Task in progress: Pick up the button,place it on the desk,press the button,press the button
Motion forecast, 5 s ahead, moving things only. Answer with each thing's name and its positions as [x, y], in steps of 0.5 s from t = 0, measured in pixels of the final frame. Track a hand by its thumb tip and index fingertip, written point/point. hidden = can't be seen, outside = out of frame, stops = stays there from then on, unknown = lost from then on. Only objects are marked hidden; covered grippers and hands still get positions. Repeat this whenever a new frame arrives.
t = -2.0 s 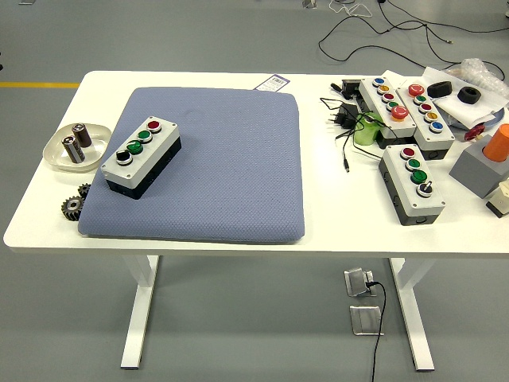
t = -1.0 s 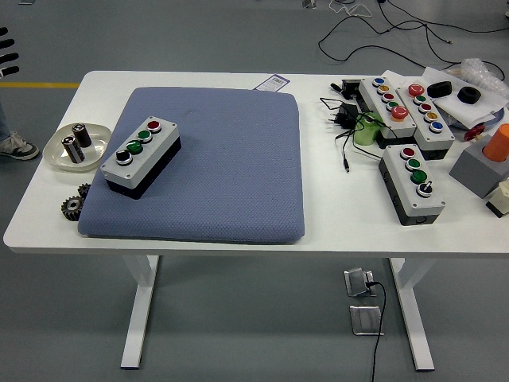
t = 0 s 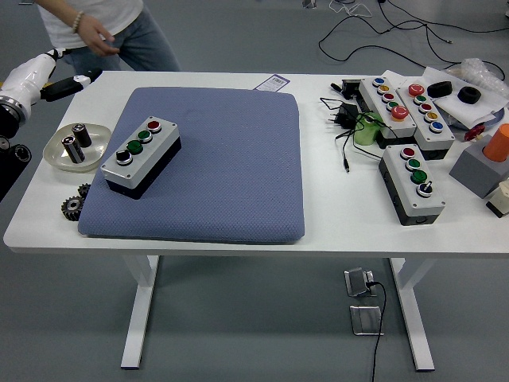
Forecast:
grey push-button box: [141, 157] [141, 157] [141, 157] [139, 163] [136, 174] [135, 181] stops
white desk: [272, 166] [272, 166] [272, 166] [272, 171] [272, 181] [272, 187] stops
black and white robot hand: [100, 72]/[71, 51] [111, 75]/[87, 64] [68, 36]/[61, 39] [22, 1]/[33, 16] outside outside [67, 45]/[30, 28] [125, 99]/[89, 70] [149, 135]/[109, 104] [156, 159]/[117, 126] [164, 178]/[128, 143]
human hand on the left: [114, 40]/[118, 51] [198, 71]/[188, 75] [179, 78]/[194, 78] [174, 81]/[188, 82] [172, 88]/[186, 88] [173, 92]/[188, 91] [165, 86]/[176, 85] [122, 59]/[117, 63] [115, 28]/[108, 32] [103, 8]/[98, 11] [73, 11]/[67, 15]
human hand on the right: outside [305, 53]/[313, 62] [350, 75]/[332, 79] [360, 82]/[340, 84] [362, 89]/[342, 90] [363, 92]/[343, 93] [347, 87]/[330, 88] [272, 59]/[270, 66] [252, 36]/[252, 44] [225, 11]/[227, 17] [183, 14]/[187, 20]

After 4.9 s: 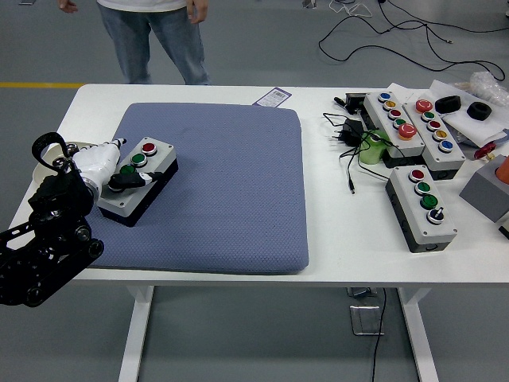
grey push-button box: [135, 181] [137, 181] [136, 181] [148, 177] [181, 169] [199, 182] [198, 192] [193, 193] stops
black and white robot hand: [162, 175]/[125, 141] [168, 190]/[137, 149] [155, 197]/[133, 151] [158, 197]/[145, 148] [187, 193]/[190, 139] [200, 206]/[220, 154] [195, 215]/[219, 168] [192, 213]/[216, 162] [198, 178]/[208, 118] [210, 151]/[204, 103] [217, 171]/[206, 152]
human hand on the left: [77, 9]/[72, 13] [61, 16]/[55, 21] [70, 15]/[63, 20] [80, 14]/[73, 18] outside outside outside outside outside outside outside
human hand on the right: [190, 17]/[193, 23] [166, 6]/[169, 11] [182, 5]/[185, 9] [188, 2]/[191, 5] [190, 4]/[195, 7] [176, 3]/[180, 6] [99, 2]/[104, 5] outside outside outside outside

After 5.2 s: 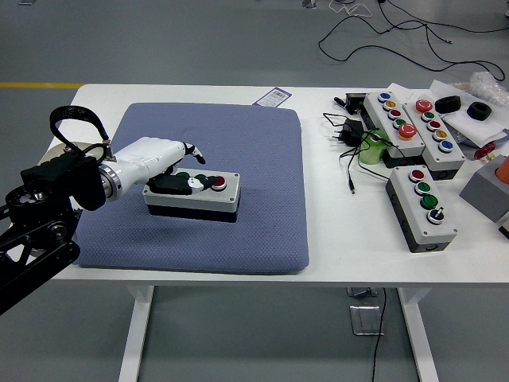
black and white robot hand: [216, 180]/[204, 162] [214, 196]/[199, 177] [216, 204]/[203, 182] [225, 195]/[211, 177] [235, 200]/[219, 179] [236, 220]/[224, 197] [235, 166]/[223, 146] [172, 42]/[166, 32] [53, 0]/[79, 14] [20, 3]/[42, 15] [30, 11]/[52, 24]

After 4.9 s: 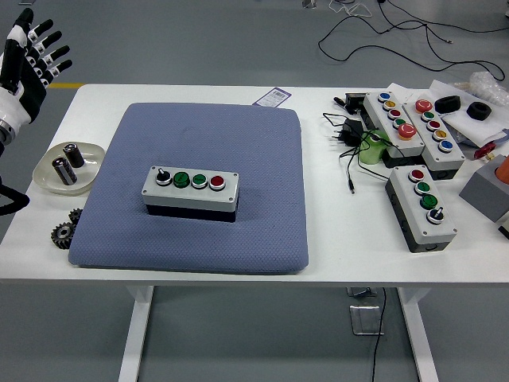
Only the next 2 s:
black and white robot hand: [29, 10]/[52, 23] [31, 15]/[54, 27] [36, 19]/[58, 31] [40, 22]/[61, 34] [44, 25]/[65, 37]

